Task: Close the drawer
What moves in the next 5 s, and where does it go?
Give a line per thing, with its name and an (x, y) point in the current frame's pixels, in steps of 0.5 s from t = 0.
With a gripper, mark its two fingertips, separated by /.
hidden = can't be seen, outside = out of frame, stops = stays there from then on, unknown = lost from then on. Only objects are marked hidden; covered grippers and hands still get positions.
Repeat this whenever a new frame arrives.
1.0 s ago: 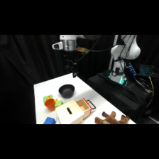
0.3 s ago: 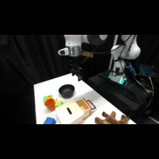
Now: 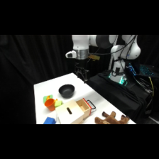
wooden drawer with red front and black handle: (81, 109) (81, 109) (81, 109) (81, 109) (80, 109) (80, 110) (79, 110) (74, 112) (72, 113) stops
gripper: (79, 77)/(85, 83) (84, 83)/(91, 89) (86, 88)/(93, 94) (87, 94)/(94, 100) (86, 98)/(93, 104) (83, 100)/(90, 106) (82, 101)/(88, 108) (75, 102)/(82, 110) (73, 102)/(80, 110) (74, 92)/(81, 100) (73, 82)/(81, 89)

